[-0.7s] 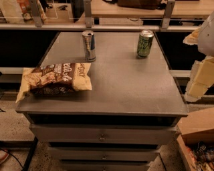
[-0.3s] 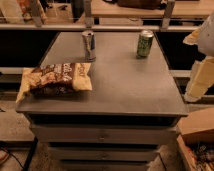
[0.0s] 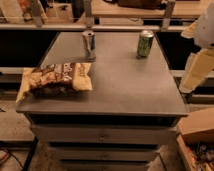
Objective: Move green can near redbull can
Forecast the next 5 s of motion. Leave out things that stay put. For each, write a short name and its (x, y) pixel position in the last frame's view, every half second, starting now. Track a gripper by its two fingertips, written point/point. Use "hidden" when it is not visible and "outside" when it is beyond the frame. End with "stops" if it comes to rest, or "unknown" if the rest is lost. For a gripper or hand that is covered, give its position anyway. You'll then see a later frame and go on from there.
green soda can: (145, 44) (145, 44) (145, 44) (145, 44) (145, 44) (145, 44) (145, 44) (143, 44) (135, 43) (124, 39) (113, 38)
robot gripper with yellow fingers: (185, 90)/(183, 35) (175, 69)/(177, 21) (163, 56)/(168, 15) (151, 49)/(158, 16) (142, 49)/(150, 21) (142, 49)/(152, 25) (141, 49)/(151, 28) (139, 48)/(146, 33) (132, 44)/(136, 34) (121, 40)/(126, 31) (111, 39)/(115, 30)

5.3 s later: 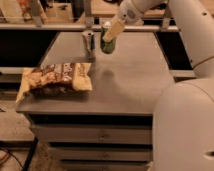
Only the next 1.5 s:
green soda can: (108, 38) (106, 39) (106, 40) (108, 43)
robot gripper with yellow fingers: (106, 39)/(110, 29) (104, 41)/(108, 31) (104, 43)/(107, 33) (107, 52)/(111, 29)

